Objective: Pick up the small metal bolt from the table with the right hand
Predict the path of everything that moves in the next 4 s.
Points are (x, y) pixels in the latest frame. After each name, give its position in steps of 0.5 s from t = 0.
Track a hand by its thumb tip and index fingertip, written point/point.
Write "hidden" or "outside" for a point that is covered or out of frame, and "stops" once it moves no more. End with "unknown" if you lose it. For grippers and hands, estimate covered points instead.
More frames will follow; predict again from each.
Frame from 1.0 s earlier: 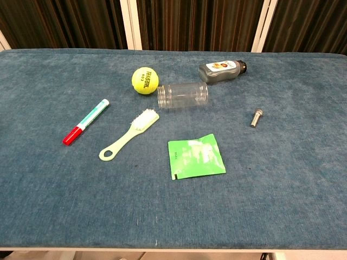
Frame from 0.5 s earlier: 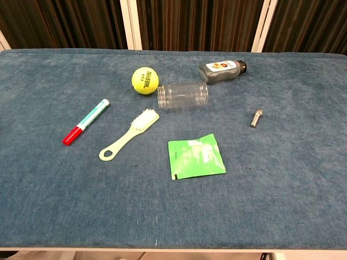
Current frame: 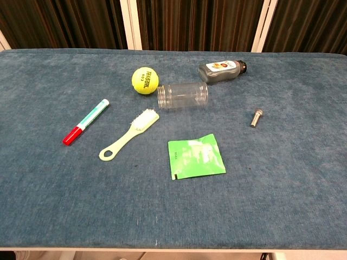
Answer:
small metal bolt: (256, 118) (256, 118) (256, 118) (256, 118) (257, 118) (258, 118) (259, 118) (257, 89) (254, 28)
right robot hand: outside (346, 77)/(340, 60) (289, 92)/(274, 78) (259, 116)/(250, 108) (260, 120)/(256, 114) (259, 121)/(257, 116) (259, 121)/(257, 116) (257, 93)/(255, 87) (258, 32)/(255, 27)

